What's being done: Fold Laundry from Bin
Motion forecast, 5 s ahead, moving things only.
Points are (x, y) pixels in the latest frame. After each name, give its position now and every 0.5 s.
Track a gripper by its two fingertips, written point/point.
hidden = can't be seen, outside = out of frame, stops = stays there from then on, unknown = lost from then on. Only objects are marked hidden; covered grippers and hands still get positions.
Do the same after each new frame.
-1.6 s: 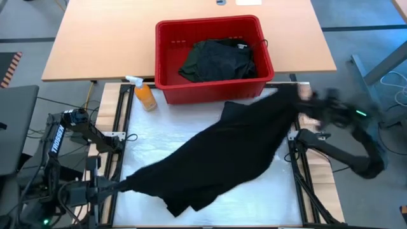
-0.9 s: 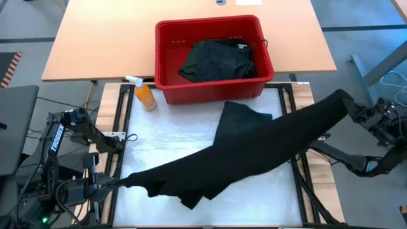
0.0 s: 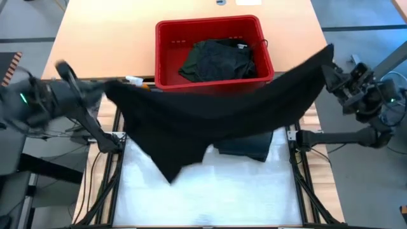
black T-shirt: (215, 116) (206, 132) (196, 149) (197, 157) (198, 165) (199, 169) stops
left gripper: (113, 84)/(113, 87) (125, 137)/(125, 140) (137, 190)/(137, 192) (131, 194)/(130, 196) (124, 198)/(123, 201) (122, 202)/(121, 204) (121, 204)/(121, 206) stops
right gripper: (324, 66)/(322, 68) (300, 101)/(299, 104) (275, 137)/(276, 140) (276, 158)/(277, 160) (277, 178)/(279, 180) (281, 189)/(283, 191) (282, 186)/(286, 191) (277, 183)/(283, 191) (270, 184)/(277, 192) (267, 182)/(272, 189) (264, 181)/(268, 188)

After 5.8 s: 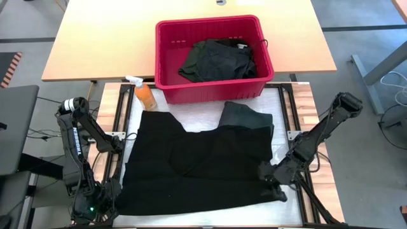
left gripper: (121, 207)/(120, 210) (133, 203)/(130, 208) (145, 199)/(141, 206) (156, 195)/(151, 204) (166, 182)/(161, 190) (175, 169)/(170, 176) (181, 166)/(178, 169) (186, 163)/(185, 164) (190, 160)/(189, 161) (193, 161)/(191, 162) (193, 169)/(192, 170)
right gripper: (259, 184)/(262, 193) (262, 190)/(265, 198) (265, 196)/(269, 202) (268, 201)/(272, 206) (257, 190)/(261, 195) (247, 178)/(249, 184) (238, 174)/(240, 179) stops

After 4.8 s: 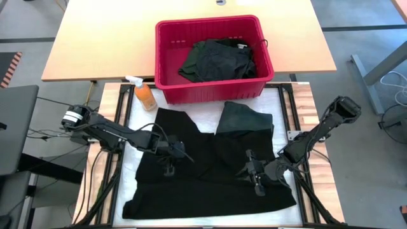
left gripper: (194, 161)/(193, 162) (189, 185)/(187, 187) (179, 213)/(171, 218) (182, 211)/(173, 216) (181, 203)/(175, 208) (182, 194)/(178, 198) (188, 183)/(184, 184) (182, 185)/(179, 187) (175, 186)/(173, 189) (152, 205)/(147, 209) (146, 202)/(141, 206)
right gripper: (235, 175)/(237, 179) (235, 175)/(237, 179) (235, 176)/(237, 180) (228, 184)/(231, 188) (208, 193)/(210, 197) (192, 200)/(195, 205) (196, 201)/(198, 205) (197, 200)/(199, 204) (198, 198)/(200, 203) (200, 198)/(203, 203) (213, 188)/(215, 193)

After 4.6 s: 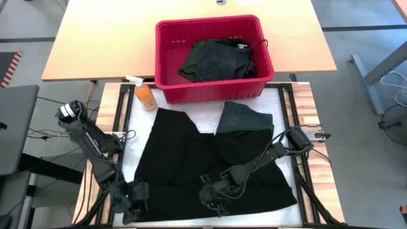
black T-shirt: (204, 173) (204, 173) (203, 173) (203, 174) (203, 174) (202, 174) (200, 173) (197, 172) stops
left gripper: (146, 210)/(141, 214) (145, 200)/(141, 204) (144, 190)/(140, 195) (145, 180)/(142, 185) (154, 168)/(151, 173) (162, 157)/(160, 162) (162, 154)/(160, 159) (160, 154)/(157, 159) stops
right gripper: (201, 198)/(203, 203) (216, 186)/(218, 191) (230, 173)/(233, 179) (243, 160)/(245, 166) (246, 143)/(247, 149) (249, 127)/(249, 133) (251, 125)/(252, 131) (254, 128)/(254, 132) (256, 130)/(257, 134) (259, 129)/(260, 133) (260, 129)/(261, 134)

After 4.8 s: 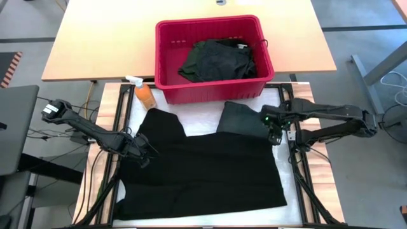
right gripper: (261, 128)/(261, 133) (260, 130)/(261, 135) (260, 129)/(261, 134) (260, 126)/(261, 133) (251, 142)/(253, 149) (252, 153)/(255, 158) (257, 152)/(260, 158) (258, 153)/(261, 158) (258, 155)/(260, 158) (260, 151)/(262, 153) (257, 136)/(258, 139)

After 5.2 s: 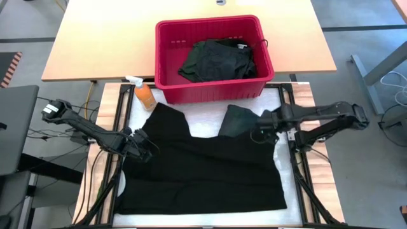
left gripper: (159, 149)/(156, 155) (158, 150)/(155, 156) (158, 150)/(155, 156) (158, 150)/(155, 156) (158, 150)/(155, 156) (158, 150)/(155, 156) (162, 131)/(160, 136) (167, 119)/(166, 122) (171, 114)/(169, 116) (173, 112)/(172, 115) (175, 111)/(174, 114)
right gripper: (254, 128)/(254, 131) (259, 122)/(260, 124) (257, 121)/(258, 124) (256, 119)/(257, 125) (257, 118)/(258, 126) (258, 118)/(259, 126) (262, 117)/(264, 125) (267, 116)/(269, 125) stops

